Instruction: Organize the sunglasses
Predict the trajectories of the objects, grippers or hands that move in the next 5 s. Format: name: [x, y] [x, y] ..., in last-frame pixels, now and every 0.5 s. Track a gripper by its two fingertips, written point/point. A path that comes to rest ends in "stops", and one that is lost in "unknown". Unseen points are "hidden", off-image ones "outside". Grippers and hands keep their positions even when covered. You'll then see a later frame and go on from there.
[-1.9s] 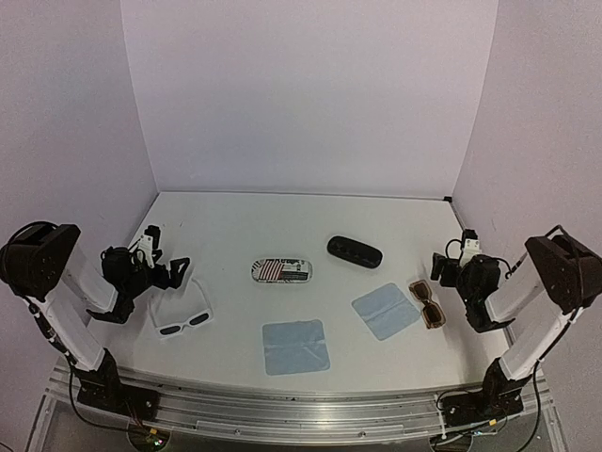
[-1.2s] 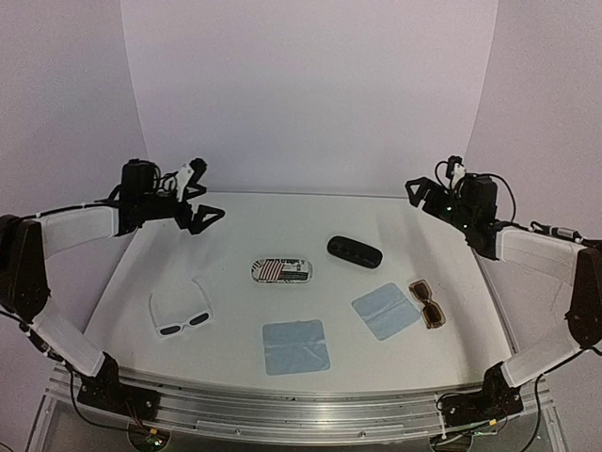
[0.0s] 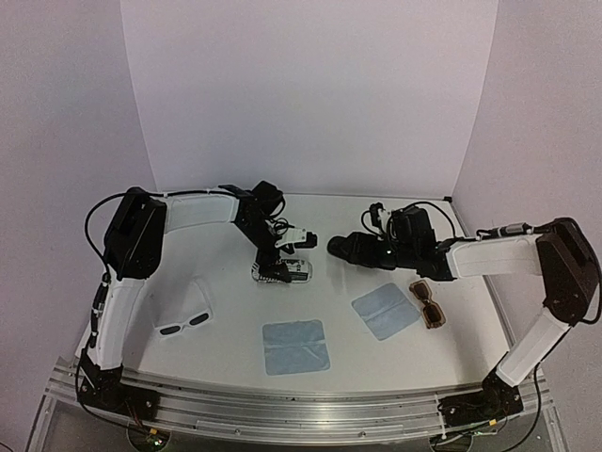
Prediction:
flag-patterned glasses case: [281, 271] [281, 271] [281, 274] [281, 265] [281, 256] [281, 246] [283, 235] [283, 227] [286, 231] stops
robot's left gripper: [291, 254]/[288, 282] [287, 263]/[284, 285] [286, 266]/[284, 282] [284, 266]/[284, 282] [272, 265]/[282, 268] [281, 234]/[289, 230] [284, 227]/[289, 222] [284, 226]/[288, 221] [284, 229]/[287, 226] [284, 230]/[290, 230] [285, 230]/[291, 230]
robot's right gripper: [337, 248]/[364, 253] [333, 246]/[360, 252] [332, 247]/[359, 252] [328, 247]/[353, 253] [303, 265]/[323, 274] [285, 250]/[296, 258] [281, 239]/[288, 244] [279, 239]/[283, 242] [287, 244]/[291, 248] [291, 251]/[299, 256] [283, 237]/[289, 241]

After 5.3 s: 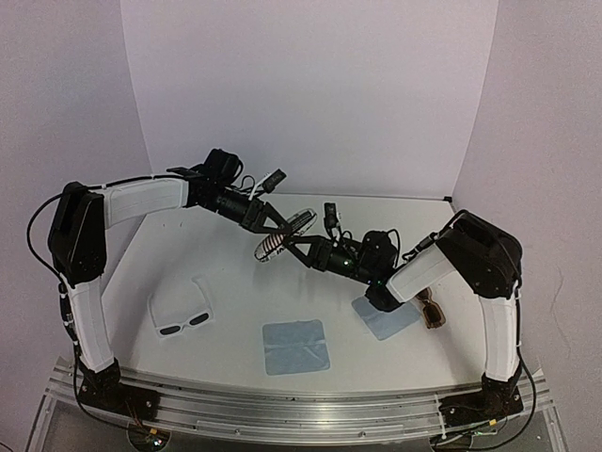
flag-patterned glasses case: [286, 235] [286, 237] [287, 239] [283, 248] [275, 263] [274, 268] [274, 271] [275, 272] [275, 273] [278, 271] [283, 264]
robot's left gripper: [285, 230]/[290, 231] [284, 230]/[290, 232] [281, 229]/[287, 233] [282, 235]/[287, 238] [271, 254]/[276, 254] [271, 258]/[273, 256] [272, 260]/[274, 257] [273, 260]/[274, 257] [273, 257]/[273, 254] [264, 235]/[267, 241] [251, 226]/[263, 236]
robot's right gripper: [285, 241]/[292, 243] [291, 246]/[297, 249] [293, 250]/[299, 255] [297, 255]/[306, 261] [303, 233]/[318, 235] [298, 245]/[311, 244] [295, 253]/[303, 252] [295, 257]/[300, 256] [297, 260]/[298, 260] [302, 266]/[303, 266] [306, 268]/[309, 270]

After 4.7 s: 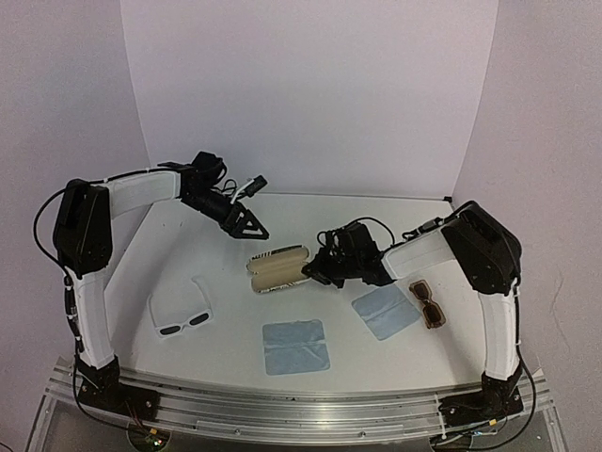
flag-patterned glasses case: [279, 269] [285, 261] stops
robot's left gripper: [258, 228]/[267, 237] [248, 235]/[261, 245] [250, 236]/[262, 244] [249, 253]/[257, 265] [252, 311]/[258, 323] [255, 323]/[266, 334] [263, 326]/[269, 331] [268, 330]/[269, 330] [269, 325]/[270, 325] [273, 320]/[273, 321] [274, 316]/[275, 317]
robot's right gripper: [304, 270]/[305, 271] [306, 265]/[313, 270] [307, 266]/[321, 273] [307, 248]/[327, 248] [312, 301]/[325, 291] [315, 325]/[326, 316] [314, 325]/[322, 318] [316, 321]/[316, 321] [320, 314]/[320, 314] [319, 317]/[323, 314] [317, 325]/[325, 320]

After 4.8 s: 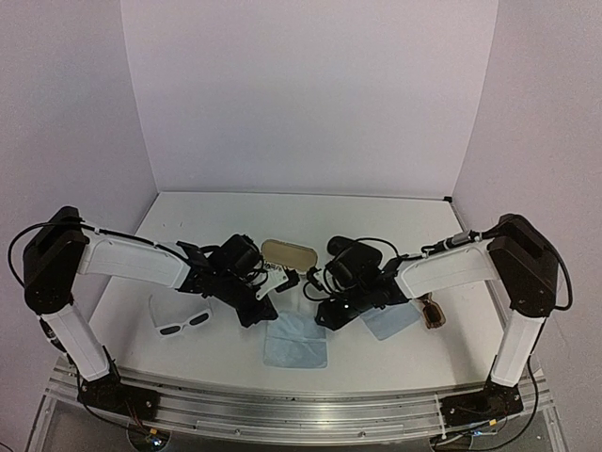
robot's left gripper: [274, 317]/[274, 317] [272, 318]/[273, 319] [270, 322]/[270, 322] [260, 306]/[266, 332] [264, 347]/[257, 369] [276, 356]/[267, 375] [276, 356]/[273, 364] [270, 359]/[270, 359] [264, 362]/[263, 363] [261, 346]/[261, 347] [263, 344]/[263, 345]
robot's right gripper: [317, 322]/[324, 318] [318, 353]/[326, 332] [321, 371]/[320, 357] [317, 361]/[317, 361] [318, 356]/[318, 356] [317, 354]/[317, 354] [317, 354]/[317, 354] [317, 354]/[317, 354] [319, 357]/[319, 357] [312, 338]/[312, 338] [314, 336]/[314, 336]

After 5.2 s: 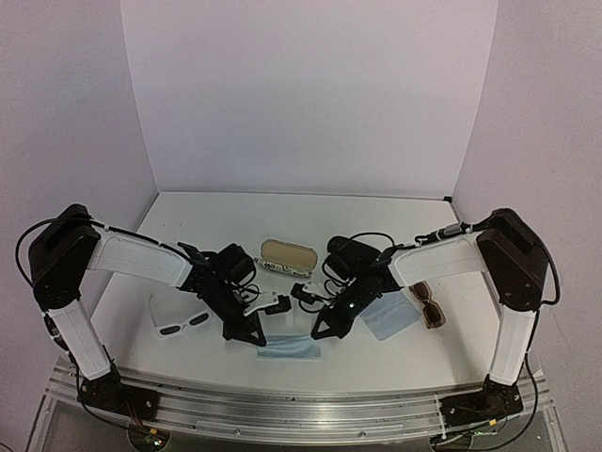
light blue cleaning cloth: [289, 347] [289, 345] [289, 345] [289, 345] [289, 345] [290, 341] [289, 311] [281, 254] [284, 252] [286, 255] [285, 262]
robot's left gripper: [263, 343]/[263, 344] [261, 335]/[262, 346] [264, 320]/[264, 336] [262, 347]/[258, 363] [262, 352]/[259, 363] [262, 352]/[262, 352] [265, 304]/[265, 305] [257, 241]/[257, 242] [261, 242]/[261, 242] [265, 240]/[265, 241] [261, 253]/[261, 254]
robot's right gripper: [314, 336]/[314, 336] [315, 337]/[316, 334] [320, 337]/[325, 324] [315, 358]/[315, 346] [315, 360]/[315, 354] [316, 356]/[316, 356] [310, 306]/[310, 306] [300, 248]/[300, 248] [307, 248]/[308, 247] [310, 253]/[310, 253] [309, 263]/[309, 263]

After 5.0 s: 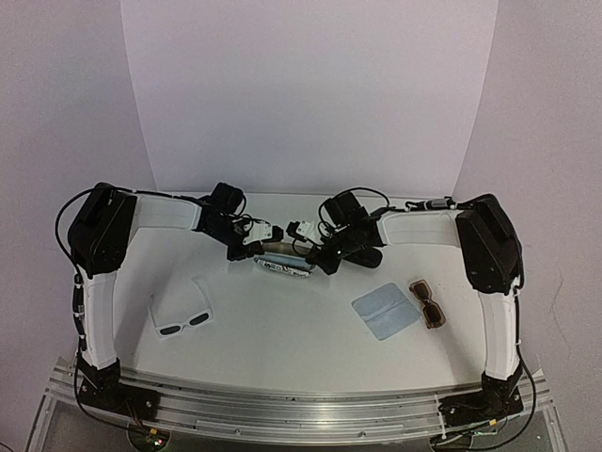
white sunglasses: [182, 315] [182, 315] [182, 315] [182, 315] [182, 315] [182, 315] [182, 315] [182, 315] [185, 314] [198, 295] [226, 298]
robot's left gripper: [261, 252]/[261, 253] [260, 259]/[260, 260] [259, 263]/[258, 266] [258, 258]/[256, 269] [258, 261]/[255, 273] [230, 263]/[231, 284] [190, 312]/[193, 333] [185, 317]/[187, 327] [186, 321]/[186, 325] [196, 306]/[196, 308] [224, 306]/[224, 308]
robot's right gripper: [309, 262]/[309, 262] [307, 270]/[307, 270] [308, 276]/[309, 273] [309, 285]/[311, 280] [307, 280]/[310, 272] [301, 261]/[310, 251] [275, 266]/[288, 258] [270, 268]/[283, 260] [269, 267]/[283, 260] [267, 262]/[275, 261] [258, 275]/[258, 275]

